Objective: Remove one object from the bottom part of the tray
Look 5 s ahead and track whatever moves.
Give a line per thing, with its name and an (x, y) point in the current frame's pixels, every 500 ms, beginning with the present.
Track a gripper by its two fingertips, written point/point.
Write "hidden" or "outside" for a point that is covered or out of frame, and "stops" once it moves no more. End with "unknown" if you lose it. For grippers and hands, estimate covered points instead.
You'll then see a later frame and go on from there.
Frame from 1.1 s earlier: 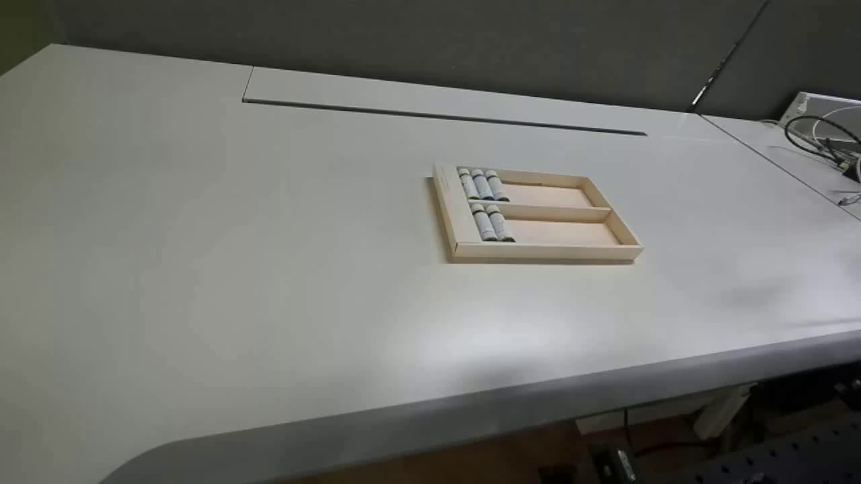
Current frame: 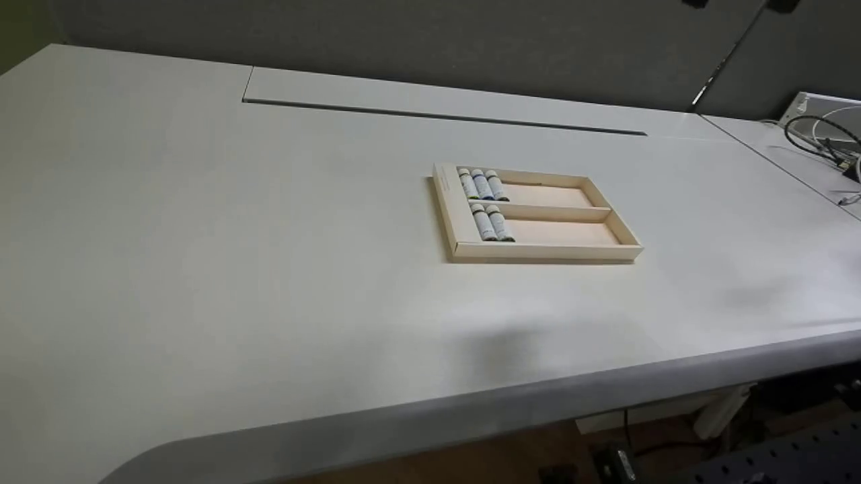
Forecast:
white paint tube: (499, 223) (499, 223) (499, 223) (499, 223) (499, 223) (500, 224) (500, 224) (506, 225) (517, 226) (527, 214) (564, 186)
black robot gripper: (693, 5)/(779, 11) (561, 122)/(629, 123) (507, 182)/(569, 179) (506, 189)/(567, 186) (504, 198)/(564, 194) (499, 212)/(558, 207) (494, 226)/(552, 220) (496, 234)/(544, 228) (506, 233)/(534, 231) (514, 217)/(529, 217) (549, 184)/(566, 185)

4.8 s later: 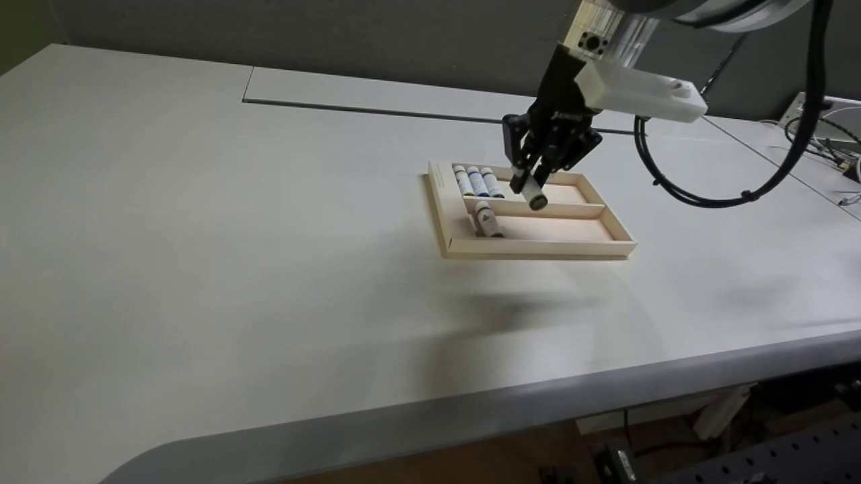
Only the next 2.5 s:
white paint tube: (530, 190) (615, 181) (716, 196) (719, 212) (722, 228) (728, 234)
black robot gripper: (515, 188)/(533, 188) (600, 180)/(618, 181) (701, 196)/(717, 198) (703, 210)/(724, 210) (705, 223)/(731, 222) (714, 207)/(757, 207)

